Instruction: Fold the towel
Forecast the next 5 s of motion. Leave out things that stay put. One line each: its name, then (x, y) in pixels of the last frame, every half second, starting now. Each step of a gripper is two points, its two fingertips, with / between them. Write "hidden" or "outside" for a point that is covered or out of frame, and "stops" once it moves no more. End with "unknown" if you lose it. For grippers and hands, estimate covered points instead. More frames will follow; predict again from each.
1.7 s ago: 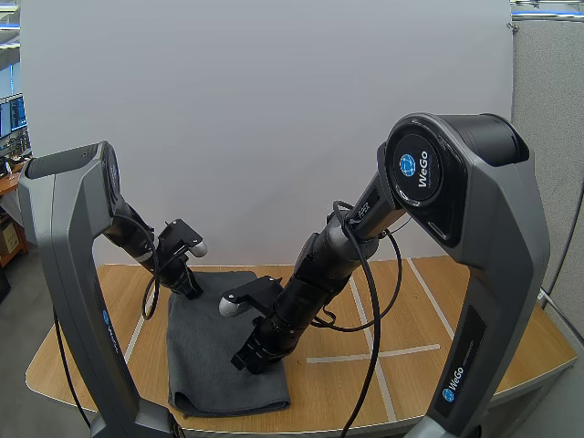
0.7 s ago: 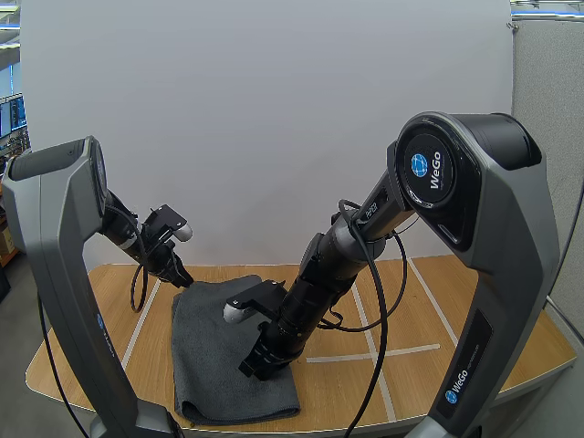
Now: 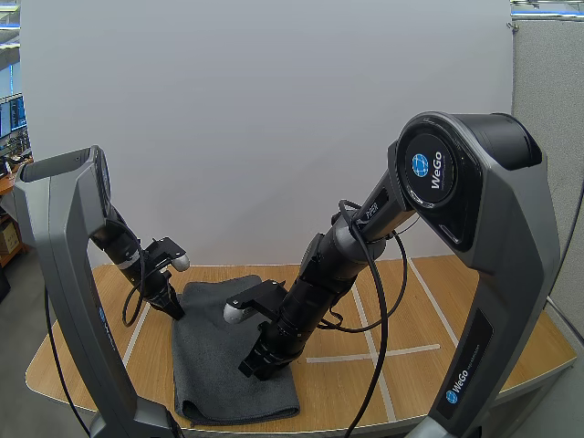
dark gray towel: (231, 353) (254, 333) (264, 325) (265, 324) (265, 324) (265, 324) (254, 332) (242, 340) (240, 344) (241, 342) (245, 334)
robot's left gripper: (181, 312)/(181, 312) (212, 295)/(212, 295) (213, 298)/(213, 298) (217, 289)/(217, 289) (221, 276)/(221, 276) (242, 288)/(242, 288) (224, 297)/(224, 297) (190, 315)/(190, 315) (189, 336)/(189, 336) (192, 343)/(192, 343) (199, 330)/(199, 330)
robot's right gripper: (262, 380)/(262, 380) (291, 347)/(291, 347) (297, 324)/(297, 324) (277, 343)/(277, 343) (269, 354)/(269, 354) (281, 364)/(281, 364) (298, 346)/(298, 346) (309, 321)/(309, 321) (293, 306)/(293, 306) (299, 366)/(299, 366) (311, 338)/(311, 338)

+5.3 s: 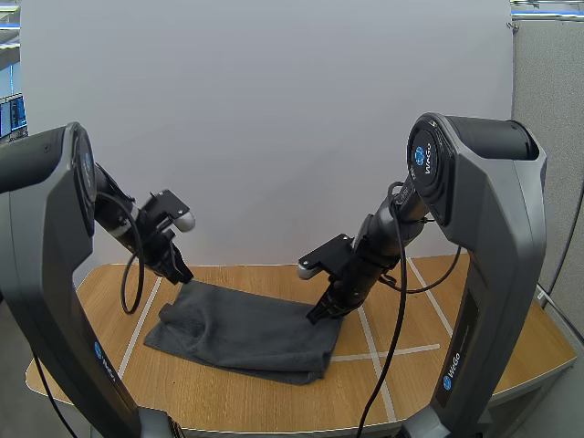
dark gray towel: (248, 332) (248, 332) (248, 330) (248, 327) (249, 326) (249, 325) (257, 320) (266, 317) stops
robot's left gripper: (194, 284)/(194, 284) (186, 270)/(186, 270) (189, 266)/(189, 266) (191, 267)/(191, 267) (191, 267)/(191, 267) (191, 267)/(191, 267) (191, 267)/(191, 267) (196, 287)/(196, 287) (183, 308)/(194, 322) (192, 313)/(202, 326) (193, 325)/(193, 325)
robot's right gripper: (332, 316)/(332, 316) (322, 292)/(322, 292) (309, 339)/(309, 339) (324, 331)/(324, 331) (322, 305)/(322, 305) (309, 339)/(309, 339) (322, 328)/(322, 328) (332, 314)/(332, 314) stops

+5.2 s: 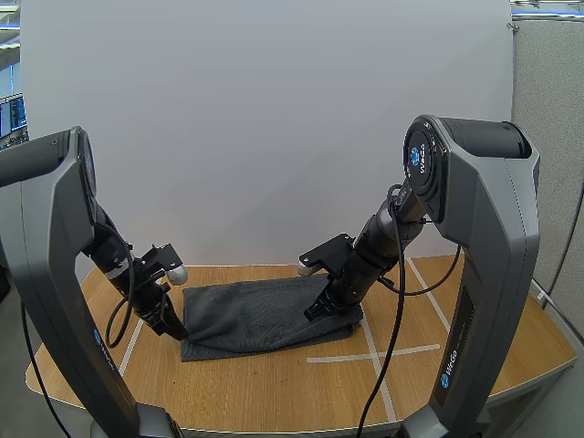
robot's left gripper: (185, 333)/(185, 333) (162, 343)/(162, 343) (190, 293)/(190, 293) (194, 291)/(194, 291) (213, 337)/(213, 337) (186, 345)/(186, 345) (196, 304)/(196, 304) (216, 330)/(216, 330) (199, 348)/(199, 348) (182, 336)/(182, 336) (186, 309)/(186, 309)
robot's right gripper: (332, 314)/(332, 314) (331, 314)/(331, 314) (329, 308)/(329, 308) (315, 301)/(315, 301) (327, 338)/(327, 338) (355, 331)/(355, 331) (357, 317)/(357, 317) (338, 312)/(338, 312) (348, 322)/(348, 322) (364, 303)/(364, 303) (336, 288)/(356, 284)

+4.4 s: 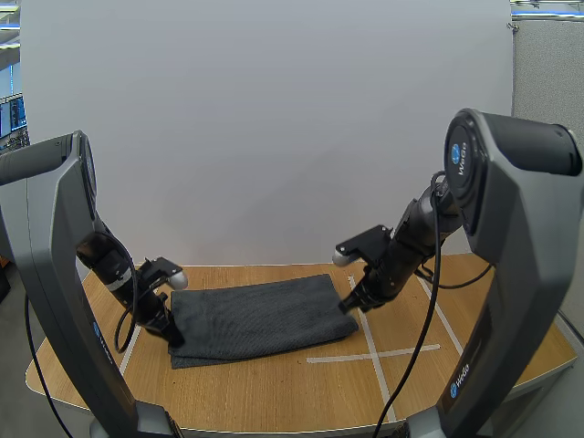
dark gray towel: (260, 320) (260, 320) (260, 320) (260, 320) (260, 320) (261, 321) (262, 319) (257, 317) (241, 319) (228, 321) (218, 323)
robot's left gripper: (180, 343)/(180, 343) (185, 311)/(185, 311) (186, 308)/(186, 308) (185, 309)/(185, 309) (185, 323)/(185, 323) (196, 322)/(196, 322) (195, 322)/(195, 322) (203, 317)/(203, 317) (167, 258)/(167, 258) (95, 224)/(95, 224) (92, 225)/(92, 225)
robot's right gripper: (364, 314)/(364, 314) (348, 289)/(360, 286) (324, 300)/(345, 300) (319, 302)/(339, 304) (312, 304)/(332, 307) (310, 309)/(324, 312) (316, 313)/(319, 313) (304, 286)/(307, 286) (264, 284)/(267, 284) (214, 297)/(217, 296) (205, 294)/(208, 293)

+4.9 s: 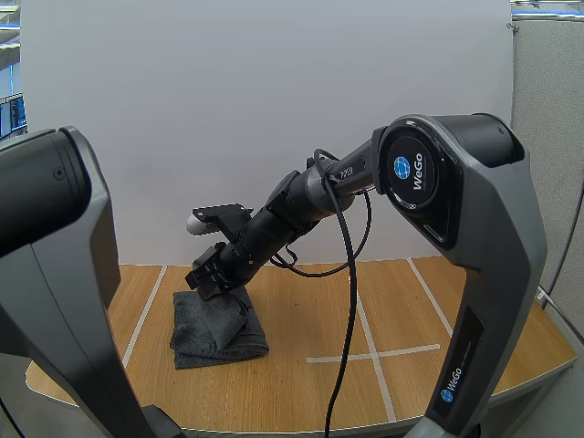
dark gray towel: (218, 323) (216, 325) (213, 327) (207, 328) (204, 328) (204, 328) (205, 328) (207, 327) (217, 323) (235, 318) (254, 316)
robot's left gripper: (92, 225)/(92, 225) (91, 225)/(91, 225) (90, 228)/(90, 228) (89, 231)/(89, 231) (95, 238)/(95, 238) (152, 284)/(152, 284) (161, 315)/(161, 315) (171, 322)/(171, 322) (177, 308)/(177, 308) (212, 309)/(212, 309) (222, 306)/(222, 306)
robot's right gripper: (204, 294)/(207, 293) (204, 302)/(207, 301) (179, 316)/(191, 312) (191, 298)/(220, 288) (227, 309)/(229, 308) (235, 340)/(235, 340) (234, 343)/(234, 343) (233, 345)/(233, 345) (239, 350)/(239, 350) (265, 342)/(265, 342) (280, 315)/(280, 315)

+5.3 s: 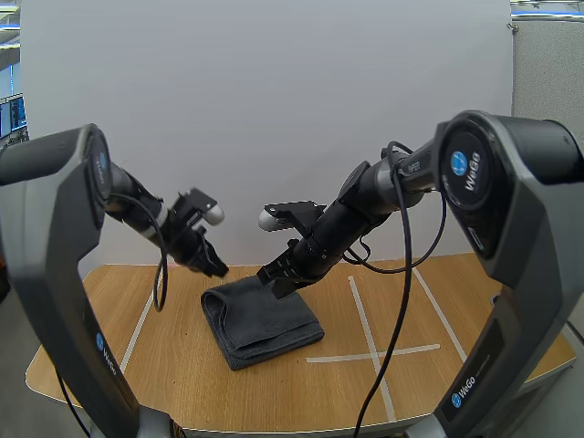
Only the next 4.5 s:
dark gray towel: (260, 318) (260, 318) (264, 318) (268, 319) (267, 319) (267, 320) (267, 320) (269, 320) stops
robot's left gripper: (230, 285)/(230, 285) (233, 284)/(233, 284) (226, 307)/(226, 307) (225, 285)/(225, 285) (244, 274)/(244, 274) (243, 296)/(243, 296) (242, 298)/(242, 298) (234, 316)/(234, 316) (212, 281)/(212, 281) (195, 267)/(211, 278)
robot's right gripper: (276, 294)/(276, 294) (283, 315)/(283, 315) (291, 322)/(291, 322) (292, 319)/(292, 319) (283, 314)/(283, 314) (292, 339)/(292, 339) (303, 338)/(303, 338) (318, 311)/(318, 311) (315, 287)/(315, 287) (313, 294)/(346, 288)

